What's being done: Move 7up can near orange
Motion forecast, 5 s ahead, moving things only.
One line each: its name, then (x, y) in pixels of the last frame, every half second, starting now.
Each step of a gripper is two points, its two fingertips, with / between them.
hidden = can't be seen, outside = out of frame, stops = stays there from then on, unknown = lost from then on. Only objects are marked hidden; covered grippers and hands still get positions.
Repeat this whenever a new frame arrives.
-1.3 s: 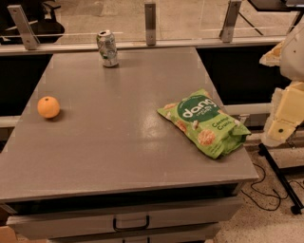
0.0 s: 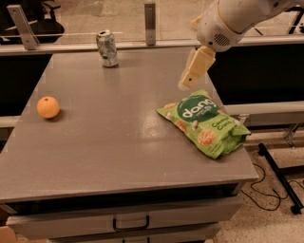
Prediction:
silver and green 7up can: (107, 49) (107, 49) (107, 49) (107, 49) (107, 49) (107, 49) (107, 49) (107, 49) (107, 47) (119, 33) (121, 26)
robot gripper with yellow fingers: (182, 87)/(192, 26) (174, 84)/(187, 27) (149, 74)/(173, 31) (129, 65)/(153, 29) (109, 56)/(133, 27) (94, 51)/(116, 26) (87, 53)/(104, 30) (90, 50)/(100, 36) (95, 46)/(101, 37) (106, 33)/(112, 23) (107, 27)/(113, 17)

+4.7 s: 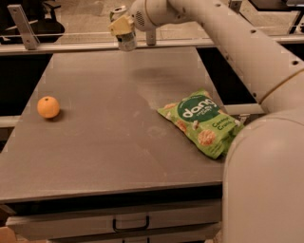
silver and green 7up can: (123, 28) (119, 27) (111, 36) (100, 50) (85, 66) (76, 76) (68, 84) (69, 87) (73, 89) stops
robot gripper with yellow fingers: (110, 29)/(116, 19) (105, 28)/(111, 18) (96, 38)/(103, 27) (85, 52)/(93, 40) (71, 69)/(78, 56) (61, 79)/(68, 65) (53, 87)/(61, 73) (53, 92)/(63, 74) (53, 100)/(68, 70) (57, 103)/(80, 61) (75, 82)/(99, 37)

